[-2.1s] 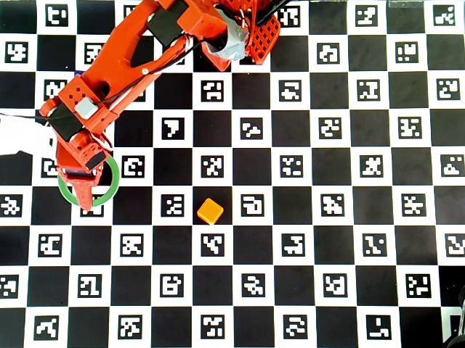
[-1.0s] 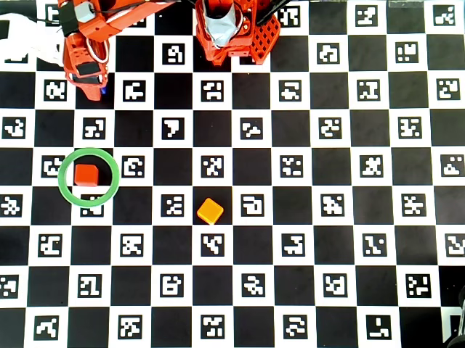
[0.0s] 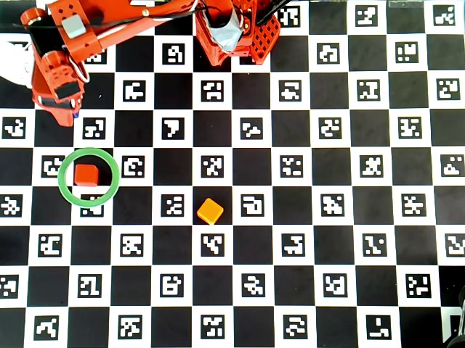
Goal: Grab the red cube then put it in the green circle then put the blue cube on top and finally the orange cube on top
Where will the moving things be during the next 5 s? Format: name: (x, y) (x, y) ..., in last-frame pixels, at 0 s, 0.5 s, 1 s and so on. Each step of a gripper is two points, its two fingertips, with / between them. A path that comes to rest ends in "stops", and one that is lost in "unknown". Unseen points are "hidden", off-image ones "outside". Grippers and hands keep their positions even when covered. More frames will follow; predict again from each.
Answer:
blue cube: (67, 108) (71, 138) (78, 156) (77, 165) (85, 171) (85, 172) hidden hidden hidden (86, 173) (86, 173)
red robot gripper: (67, 124)/(66, 97) (70, 154)/(71, 128) (77, 172)/(78, 144) (76, 181)/(78, 154) (84, 186)/(85, 160) (85, 188)/(86, 161) (84, 197)/(86, 161) (83, 209)/(85, 161) (81, 213)/(84, 158) (81, 203)/(86, 146) (111, 191)/(116, 133)

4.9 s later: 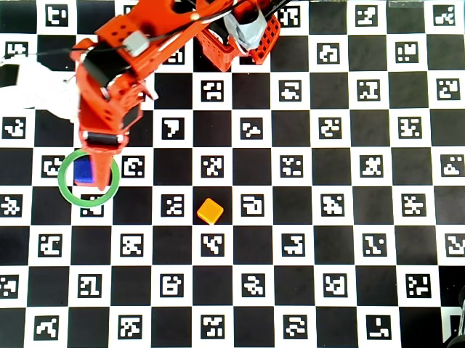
red robot gripper: (102, 190)/(105, 132) (150, 194)/(159, 136) (193, 205)/(204, 149) (213, 220)/(226, 170) (207, 230)/(220, 186) (201, 237)/(216, 194) (199, 241)/(214, 199) (199, 240)/(214, 201) (204, 231)/(215, 199) (208, 222)/(215, 197) (210, 213)/(214, 193)

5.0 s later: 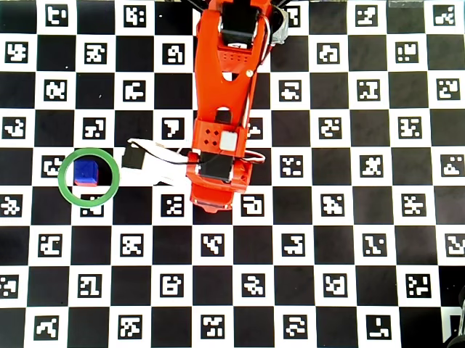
red robot gripper: (210, 213)/(214, 193) (195, 199)/(198, 176) (149, 189)/(151, 162) (105, 184)/(106, 157) (84, 182)/(84, 155) (76, 183)/(76, 157) (74, 186)/(74, 159) (78, 186)/(78, 159) (81, 185)/(81, 158) (81, 186)/(81, 159) (81, 192)/(81, 159)

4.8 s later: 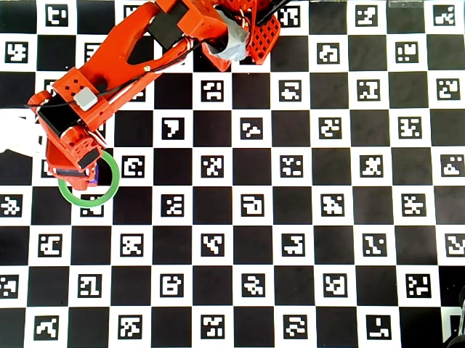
red robot gripper: (81, 188)/(81, 159) (81, 199)/(81, 158) (81, 199)/(82, 151) (93, 182)/(98, 129) (124, 169)/(133, 114) (181, 150)/(190, 108) (218, 128)/(224, 108) (232, 126)/(229, 115) (242, 125)/(233, 122) (238, 128)/(229, 127) (236, 127)/(228, 127)

